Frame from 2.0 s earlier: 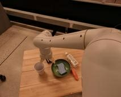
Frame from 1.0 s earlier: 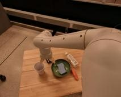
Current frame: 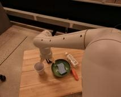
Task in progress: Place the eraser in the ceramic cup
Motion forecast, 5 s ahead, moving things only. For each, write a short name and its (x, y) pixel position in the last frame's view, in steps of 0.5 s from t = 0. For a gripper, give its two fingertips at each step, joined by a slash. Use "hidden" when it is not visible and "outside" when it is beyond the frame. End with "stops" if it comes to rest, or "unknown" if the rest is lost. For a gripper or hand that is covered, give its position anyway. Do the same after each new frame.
robot's right gripper: (42, 64)/(54, 63) (44, 54)/(55, 51) (47, 45)/(58, 41) (50, 44)/(60, 41) (46, 44)/(55, 42) (41, 49)/(49, 46) (40, 49)/(49, 45) (39, 50)/(47, 46) (41, 51)/(49, 49) (40, 54)/(48, 52) (39, 57)/(47, 54)

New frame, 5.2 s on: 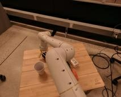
black eraser with white stripes: (47, 57) (45, 58) (43, 51) (41, 44) (39, 40) (35, 46) (34, 51) (32, 53) (32, 56) (33, 60) (33, 61)
robot's right gripper: (39, 58)/(46, 55) (41, 57)/(43, 56) (43, 51)/(43, 51) (41, 39)/(42, 39) (33, 36)/(34, 36) (30, 43)/(31, 42) (30, 46)/(31, 45) (26, 48)/(26, 48) (26, 52)/(27, 52) (27, 56)/(28, 55) (27, 56)/(28, 55)

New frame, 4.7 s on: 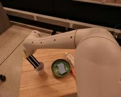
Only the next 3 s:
black eraser with white stripes: (33, 61) (33, 61) (33, 62) (34, 62) (35, 63) (34, 63) (36, 65)
robot's right gripper: (27, 56)/(28, 55) (27, 56)/(28, 55) (27, 55)/(27, 55) (28, 57)/(28, 56) (26, 59)/(31, 54) (21, 63)/(32, 52) (21, 63)/(32, 53)

